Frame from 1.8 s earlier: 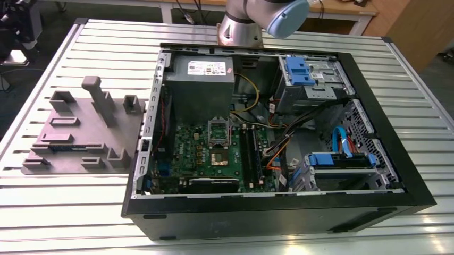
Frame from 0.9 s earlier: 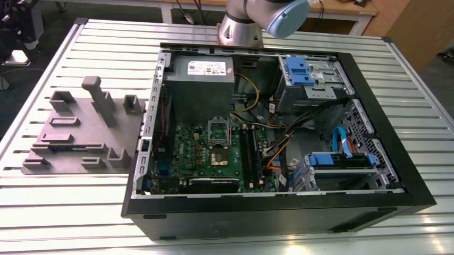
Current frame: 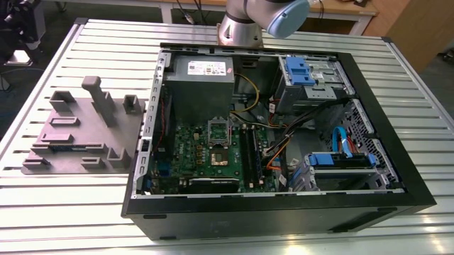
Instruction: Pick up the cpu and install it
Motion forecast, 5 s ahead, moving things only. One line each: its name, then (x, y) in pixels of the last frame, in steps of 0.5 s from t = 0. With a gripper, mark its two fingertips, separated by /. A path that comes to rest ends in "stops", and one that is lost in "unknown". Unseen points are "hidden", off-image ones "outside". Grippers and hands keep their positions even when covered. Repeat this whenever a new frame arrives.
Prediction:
square silver CPU chip: (18, 58) (19, 58) (21, 58) (22, 58) (23, 58) (25, 59) (26, 59) (27, 59) stops
gripper: (42, 59)/(18, 58) (43, 59)/(18, 58) (43, 59)/(19, 58) (44, 59)/(20, 58) (47, 59)/(23, 58) (47, 59)/(23, 58) (48, 59)/(24, 58) stops

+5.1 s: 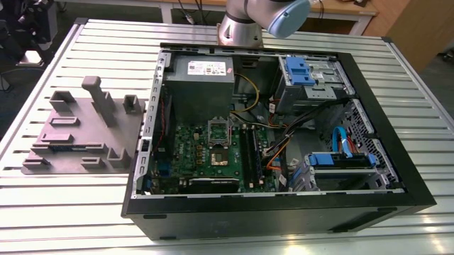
square silver CPU chip: (31, 59) (32, 59) (34, 59) (35, 59) (37, 59) (39, 59) (42, 59) (44, 59) (46, 59) (49, 59) (51, 59)
gripper: (52, 59)/(28, 58) (54, 59)/(30, 58) (56, 59)/(32, 58) (57, 59)/(33, 58) (58, 60)/(35, 58) (61, 60)/(37, 58) (63, 60)/(39, 59) (65, 60)/(41, 59) (67, 60)/(44, 59) (70, 60)/(46, 59) (72, 60)/(48, 59)

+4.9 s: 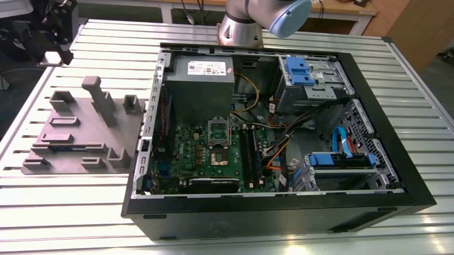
square silver CPU chip: (50, 59) (52, 59) (55, 59) (57, 59) (59, 59) (61, 59) (63, 59) (66, 59) (68, 60) (70, 60) (72, 60)
gripper: (71, 60)/(48, 59) (74, 60)/(50, 59) (76, 60)/(52, 59) (78, 60)/(54, 59) (79, 60)/(56, 59) (81, 60)/(58, 59) (83, 60)/(60, 59) (85, 61)/(62, 59) (87, 61)/(64, 59) (89, 61)/(66, 60) (91, 61)/(68, 60)

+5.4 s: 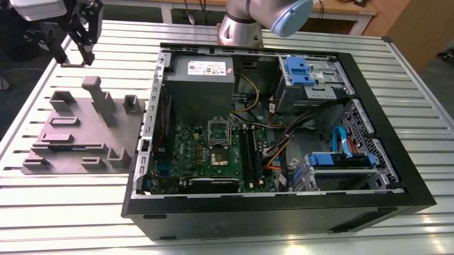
square silver CPU chip: (74, 60) (76, 60) (78, 60) (80, 60) (83, 60) (86, 60) (89, 60) (92, 60) stops
gripper: (93, 61)/(69, 60) (94, 61)/(71, 60) (96, 61)/(73, 60) (99, 61)/(75, 60) (101, 61)/(78, 60) (104, 61)/(81, 60) (108, 62)/(85, 60) (110, 62)/(87, 60) stops

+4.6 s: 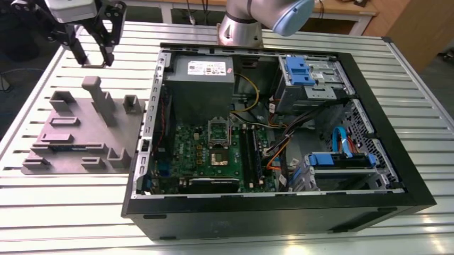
square silver CPU chip: (94, 61) (95, 61) (96, 61) (96, 61) (97, 61) (99, 61) (100, 61) (101, 61) stops
gripper: (112, 62)/(89, 61) (113, 62)/(90, 61) (113, 62)/(90, 61) (114, 62)/(91, 61) (115, 62)/(92, 61) (116, 62)/(93, 61) (117, 62)/(94, 61) (118, 62)/(95, 61) stops

